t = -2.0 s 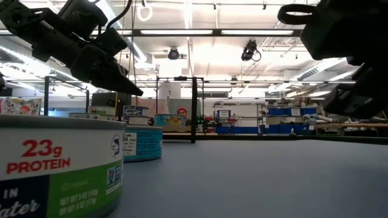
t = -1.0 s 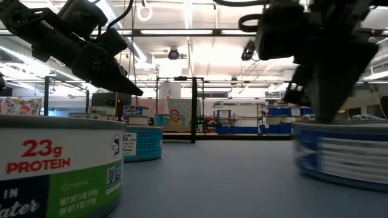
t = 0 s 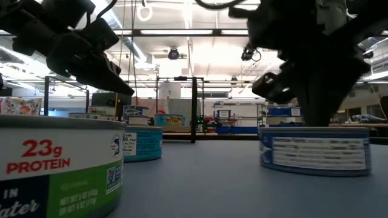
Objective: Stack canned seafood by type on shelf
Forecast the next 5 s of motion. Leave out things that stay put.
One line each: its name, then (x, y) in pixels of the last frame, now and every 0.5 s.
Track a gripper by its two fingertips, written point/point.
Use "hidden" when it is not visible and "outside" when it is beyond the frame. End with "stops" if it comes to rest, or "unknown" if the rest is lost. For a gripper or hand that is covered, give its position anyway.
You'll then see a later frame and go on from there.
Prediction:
dark blue tuna can: (315, 151) (244, 142) (227, 139) (227, 139) (222, 136) (210, 128) (194, 122) (202, 124) stops
robot's left gripper: (132, 93)/(132, 92) (133, 92)/(133, 92) (137, 85)/(137, 84) (137, 84)/(137, 84) (137, 84)/(137, 84) (138, 83)/(137, 83) (138, 83)/(137, 83) (138, 83)/(137, 83) (144, 85)/(139, 84) (177, 100)/(170, 102) (189, 113)/(184, 124)
robot's right gripper: (318, 131)/(317, 132) (252, 133)/(252, 133) (228, 123)/(228, 123) (223, 131)/(223, 127) (224, 141)/(224, 140) (209, 113)/(209, 113) (188, 90)/(188, 90) (194, 97)/(194, 97) stops

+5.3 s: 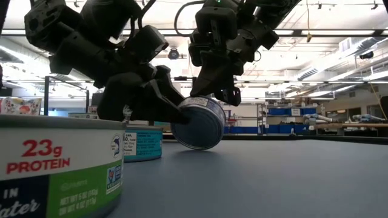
dark blue tuna can: (198, 123) (193, 114) (159, 91) (133, 96) (127, 103) (126, 111) (130, 116) (131, 119) stops
robot's left gripper: (194, 111)/(190, 121) (186, 106)/(183, 113) (154, 84)/(152, 91) (132, 89)/(132, 96) (125, 97)/(125, 104) (124, 105)/(124, 111) (124, 105)/(123, 116) (119, 103)/(118, 113) (119, 108)/(115, 109) (124, 92)/(119, 89) (122, 135)/(116, 132)
robot's right gripper: (192, 94)/(192, 94) (189, 86)/(189, 87) (201, 62)/(202, 62) (202, 72)/(202, 72) (203, 83)/(203, 83) (201, 79)/(201, 79) (201, 78)/(201, 79) (201, 78)/(201, 79) (203, 77)/(203, 77) stops

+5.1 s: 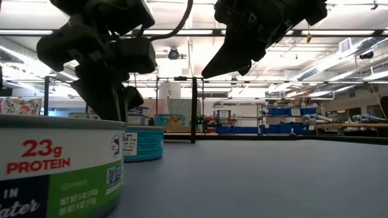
teal seafood can: (126, 144) (118, 143) (125, 141) (132, 140) (132, 140) (132, 140) (133, 139) (133, 134) (141, 118) (157, 102) (169, 94)
robot's left gripper: (123, 139)/(117, 136) (128, 133)/(127, 133) (139, 131)/(139, 131) (149, 105)/(149, 105) (101, 93)/(97, 93) (109, 122)/(99, 126) (111, 139)/(104, 143) (116, 126)/(116, 126) (131, 101)/(131, 101) (151, 84)/(151, 84) (164, 75)/(164, 75)
robot's right gripper: (204, 75)/(204, 75) (204, 75)/(204, 75) (204, 76)/(204, 77) (207, 76)/(207, 76) (195, 79)/(195, 80) (193, 77)/(194, 79) (193, 77)/(193, 78) (193, 77)/(193, 77) (193, 76)/(193, 77) (192, 80)/(191, 78) (184, 78)/(183, 64)

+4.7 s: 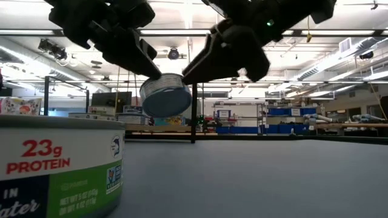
teal seafood can: (166, 96) (171, 93) (174, 87) (177, 85) (172, 71) (167, 57) (163, 56) (159, 70) (161, 86) (167, 101) (169, 108)
robot's left gripper: (161, 76)/(161, 76) (168, 72)/(168, 72) (172, 64)/(172, 64) (173, 59)/(173, 59) (167, 41)/(165, 38) (134, 17)/(133, 16) (112, 16)/(111, 15) (109, 13)/(108, 12) (105, 8)/(104, 7) stops
robot's right gripper: (186, 83)/(185, 76) (185, 80)/(183, 63) (187, 86)/(184, 68) (183, 86)/(181, 75) (183, 82)/(182, 73) (174, 64)/(175, 56) (171, 47)/(174, 41) (157, 69)/(159, 62) (160, 88)/(161, 80) (167, 99)/(169, 93) (170, 103)/(172, 97)

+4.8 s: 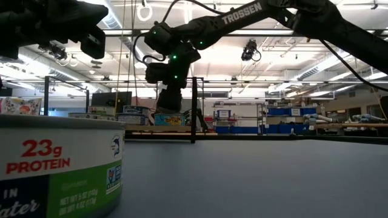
robot's left gripper: (105, 8)/(104, 7) (105, 8)/(104, 7) (105, 9)/(104, 8) (104, 8)/(103, 7) (103, 7)/(101, 6) (103, 7)/(101, 6) (103, 4)/(101, 3) (103, 2)/(101, 1) outside outside outside
robot's right gripper: (169, 102)/(171, 95) (171, 104)/(173, 98) (170, 108)/(172, 100) (173, 112)/(177, 103) (173, 113)/(178, 102) (171, 109)/(176, 99) (157, 95)/(163, 88) (135, 81)/(135, 81) (121, 65)/(121, 65) (114, 56)/(114, 56) (111, 68)/(111, 68)

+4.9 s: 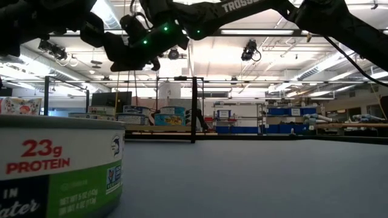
robot's left gripper: outside outside outside outside outside (100, 2)/(100, 2) outside outside outside outside outside
robot's right gripper: (111, 67)/(111, 67) (108, 71)/(108, 71) (111, 74)/(111, 74) (140, 58)/(140, 58) (164, 55)/(164, 55) (162, 47)/(162, 47) (163, 38)/(163, 38) (165, 8)/(165, 8) outside outside (102, 49)/(102, 50)

